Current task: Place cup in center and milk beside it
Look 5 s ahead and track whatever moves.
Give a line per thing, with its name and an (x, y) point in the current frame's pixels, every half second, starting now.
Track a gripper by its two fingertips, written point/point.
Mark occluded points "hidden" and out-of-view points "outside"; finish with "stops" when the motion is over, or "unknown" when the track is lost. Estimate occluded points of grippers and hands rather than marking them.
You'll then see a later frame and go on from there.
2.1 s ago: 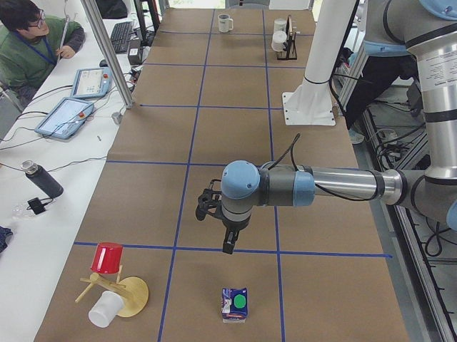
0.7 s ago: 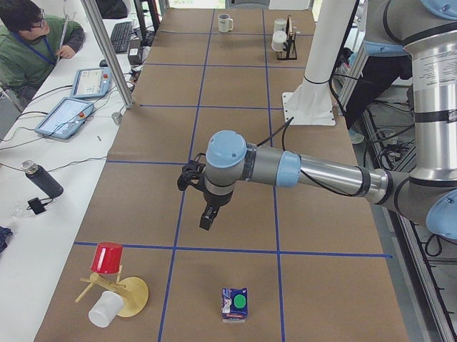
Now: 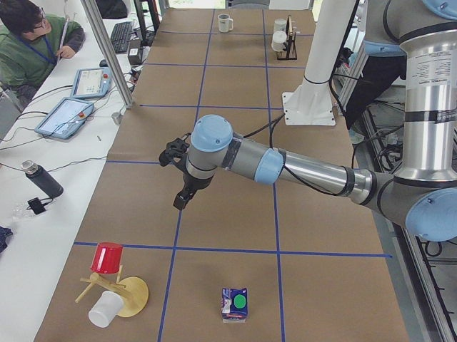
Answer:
white mug: (225, 24) (225, 24) (225, 24) (223, 22) (221, 21) (206, 29) (197, 43) (207, 67) (219, 84) (229, 99) (230, 100)
left gripper: (177, 209)/(181, 206) (177, 207)/(181, 204) (176, 204)/(181, 202) (176, 205)/(181, 202) (176, 205)/(181, 202) (176, 206)/(181, 202) (177, 207)/(181, 203) (178, 210)/(182, 207) (181, 213)/(184, 210) (183, 216)/(186, 213) (184, 219)/(187, 215)
right gripper: outside outside (224, 22)/(224, 19) (222, 20)/(222, 17) (220, 19)/(220, 15) (206, 26)/(206, 22) (198, 40)/(198, 36) (206, 65)/(207, 60) (218, 83)/(219, 78) (227, 97)/(227, 92) (216, 85)/(216, 80)

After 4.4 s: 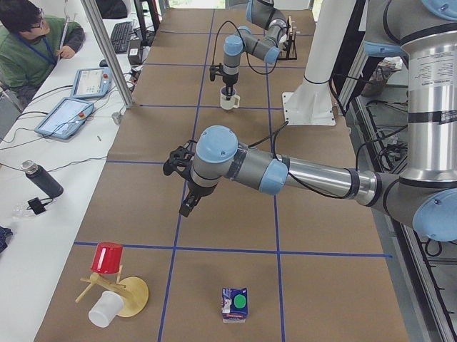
left gripper: (183, 216)/(186, 212) (184, 218)/(187, 215) (184, 221)/(188, 217) (187, 236)/(191, 232) (192, 268)/(196, 263) (197, 300)/(201, 295) (206, 319)/(209, 313) (218, 327)/(221, 320) (231, 336)/(233, 328) stops
right gripper: (228, 98)/(228, 93) (218, 86)/(218, 82) (207, 74)/(207, 71) (201, 68)/(201, 64) outside outside outside outside outside outside outside

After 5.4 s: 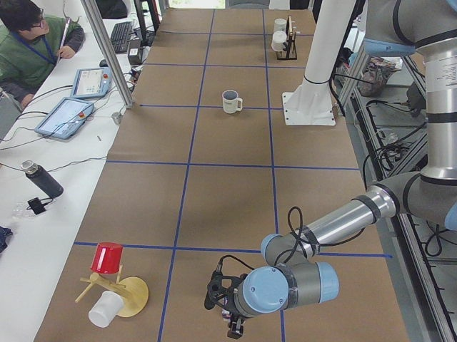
blue and white milk carton with green cap: (234, 305) (234, 305) (234, 305) (234, 305) (234, 305) (219, 267) (203, 228) (200, 186) (203, 143) (209, 115) (219, 110)
left gripper: (234, 338)/(236, 331) (233, 335)/(234, 327) (232, 332)/(233, 324) (230, 327)/(232, 320) (229, 323)/(231, 316) (212, 278)/(214, 271) (195, 233)/(198, 227) (194, 185)/(196, 180) (198, 136)/(199, 131) (205, 105)/(206, 101) (216, 99)/(217, 95)

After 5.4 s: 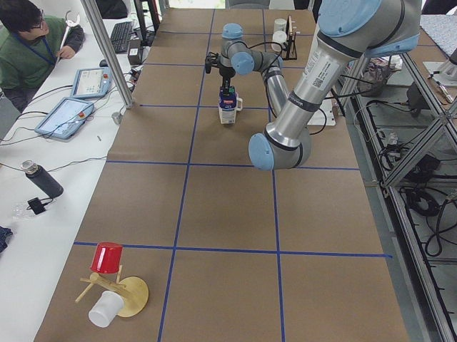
left gripper: (225, 94)/(226, 90) (225, 92)/(225, 88) (224, 90)/(225, 86) (215, 124)/(216, 120) (203, 172)/(203, 167) (190, 220)/(190, 215) (208, 242)/(208, 237) (219, 251)/(220, 246) (217, 248)/(218, 243) stops

